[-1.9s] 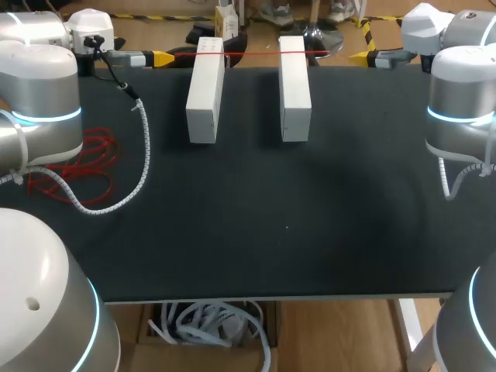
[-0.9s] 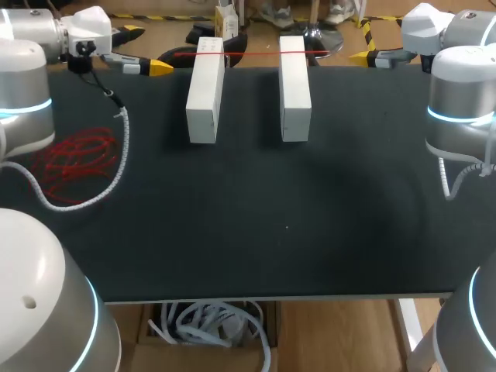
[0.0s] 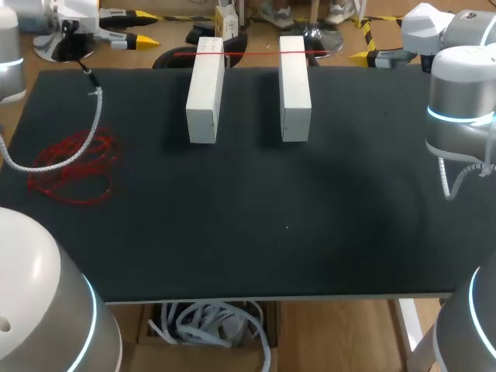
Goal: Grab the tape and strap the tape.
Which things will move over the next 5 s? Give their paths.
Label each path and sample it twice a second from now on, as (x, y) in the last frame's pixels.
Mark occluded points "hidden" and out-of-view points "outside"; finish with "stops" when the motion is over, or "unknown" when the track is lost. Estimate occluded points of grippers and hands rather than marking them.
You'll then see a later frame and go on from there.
thin red tape strip: (252, 53) (252, 53) (252, 53) (252, 53) (252, 53) (252, 53) (252, 53) (252, 53) (252, 51) (251, 48) (250, 38)
robot's left gripper: (153, 31) (160, 35) (160, 46) (169, 45) (170, 48) (171, 51) (173, 55) (173, 55) (174, 55) (176, 51) (172, 29)

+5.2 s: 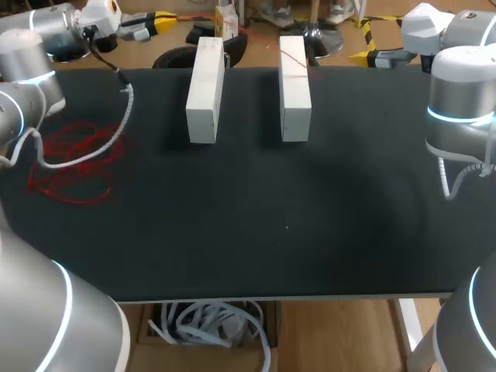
thin red tape strip: (250, 33) (250, 17) (249, 12) (249, 5) (252, 6) (255, 16) (258, 31) (260, 48) (263, 37) (263, 18) (262, 12)
robot's left gripper: (172, 19) (170, 3) outside outside outside outside (160, 10) (156, 23) (157, 25) (161, 16) (158, 13)

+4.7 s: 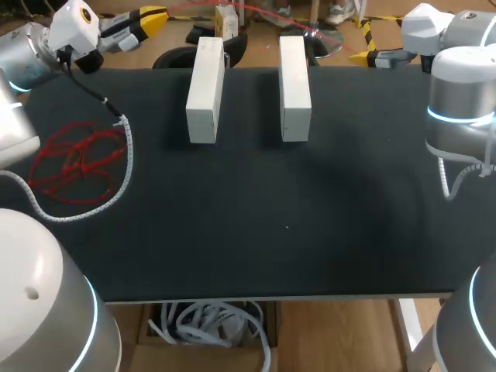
robot's right gripper: (375, 41) (375, 41) (375, 41) (375, 41) (391, 47) (391, 66) (369, 81) (356, 104) (343, 123) (343, 128) (366, 127)

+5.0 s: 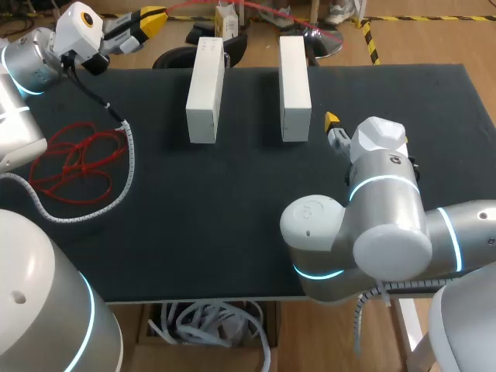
robot's right gripper: (366, 127) (342, 114) (338, 108) (344, 107) (352, 105) (343, 79) (339, 53) (333, 36) stops

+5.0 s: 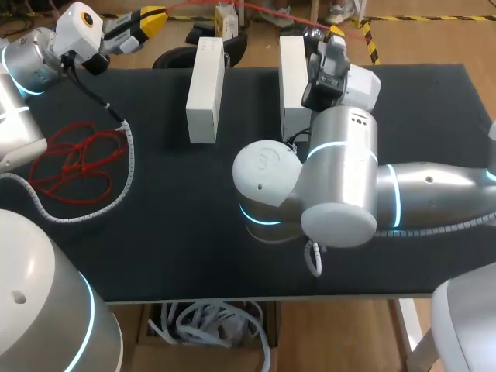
thin red tape strip: (265, 11) (268, 17) (268, 17) (268, 18) (270, 11) (275, 4) (279, 2) (281, 2) (283, 2) (284, 2) (294, 6)
robot's left gripper: (160, 14) (160, 14) (164, 22) (161, 15) (161, 10) (183, 2) outside (198, 3) (209, 2) stops
robot's right gripper: (333, 35) (336, 37) (338, 36) (338, 36) (338, 36) (338, 36) (338, 36) (338, 36) (338, 36) (338, 36) (351, 39)

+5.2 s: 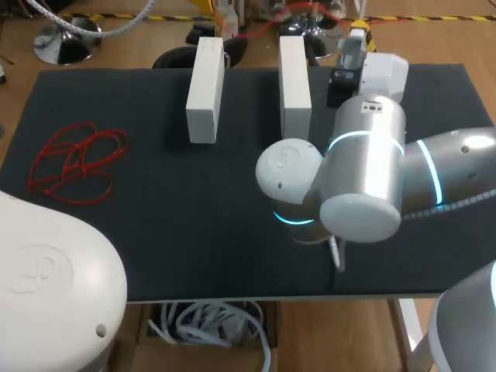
thin red tape strip: (300, 8) (296, 43) (294, 53) (293, 52) (292, 49) (293, 47) (292, 52) (296, 47) (285, 52) (275, 49) (271, 46)
robot's right gripper: (359, 31) (358, 8) (355, 16) (359, 9) (360, 1) (358, 4) (349, 12) (356, 8) (340, 7) (324, 5) outside

